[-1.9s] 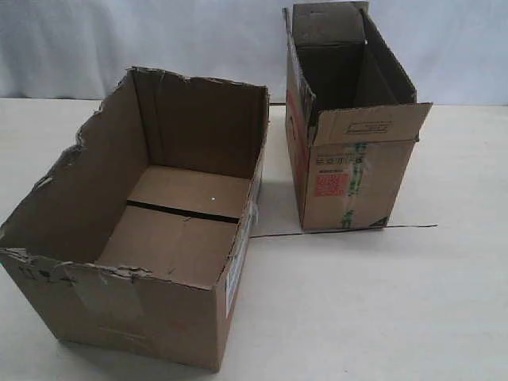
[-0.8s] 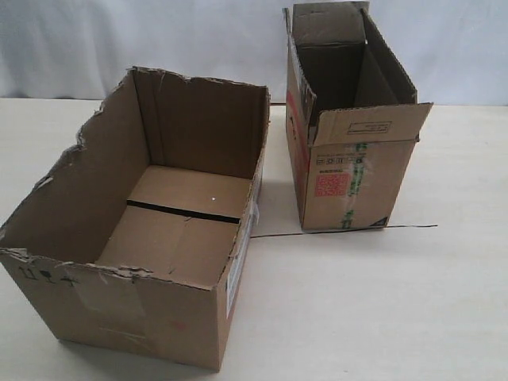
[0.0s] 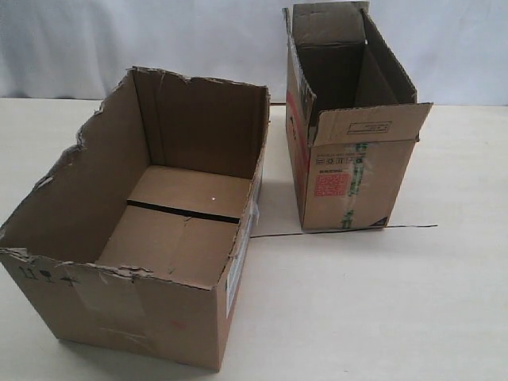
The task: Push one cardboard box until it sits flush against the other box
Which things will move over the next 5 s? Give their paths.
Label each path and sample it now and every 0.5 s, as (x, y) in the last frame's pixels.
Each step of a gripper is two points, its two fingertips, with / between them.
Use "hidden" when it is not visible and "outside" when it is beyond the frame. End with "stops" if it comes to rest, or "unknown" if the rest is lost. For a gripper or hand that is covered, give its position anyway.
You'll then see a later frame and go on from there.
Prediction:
wide torn-edged cardboard box: (144, 219) (144, 219) (144, 219) (149, 214) (168, 187) (177, 156) (182, 136) (180, 134) (180, 134) (180, 134) (191, 134)
robot's left gripper: outside (3, 339)/(3, 339) outside (139, 337)/(139, 337) (176, 274)/(176, 274) (184, 230)/(184, 230) (202, 200)/(202, 200) (140, 151)/(140, 151) outside (51, 137)/(51, 137) (121, 112)/(121, 112)

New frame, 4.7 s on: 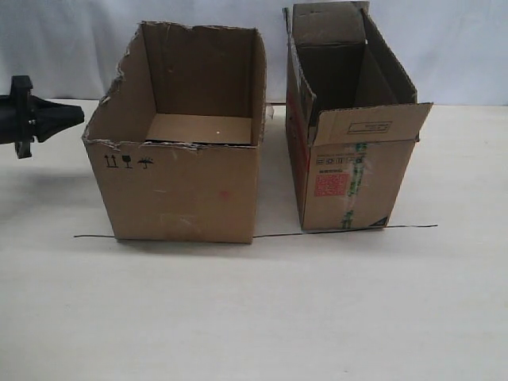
wide torn-edged cardboard box: (180, 134) (199, 134) (217, 134) (229, 134) (229, 134) (230, 134) stops
narrow cardboard box with flaps and green tape: (351, 119) (355, 119) (360, 119) (361, 119) (361, 119) (363, 119) (372, 119) stops
robot's left gripper: (86, 113)/(86, 113) (123, 127)/(123, 127) (155, 128)/(155, 128) (153, 115)/(153, 115) (159, 110)/(159, 110) (164, 105)/(164, 105) (171, 105)/(171, 105) (91, 76)/(91, 76) (145, 154)/(145, 154) (234, 208)/(234, 208) (254, 196)/(254, 196)

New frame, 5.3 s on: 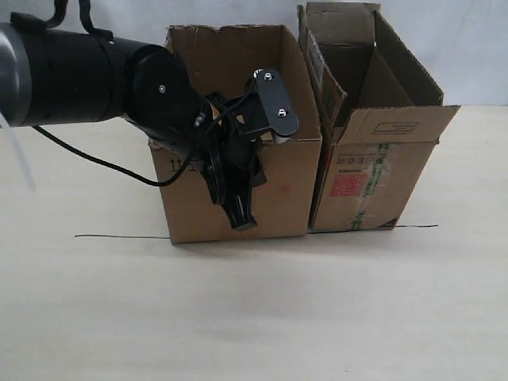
robot's left gripper: (262, 186)/(262, 186) (267, 181)/(267, 181) (255, 184)/(255, 184) (220, 188)/(220, 188) (183, 167)/(183, 167) (207, 156)/(207, 156) (65, 99)/(65, 99) outside outside outside outside

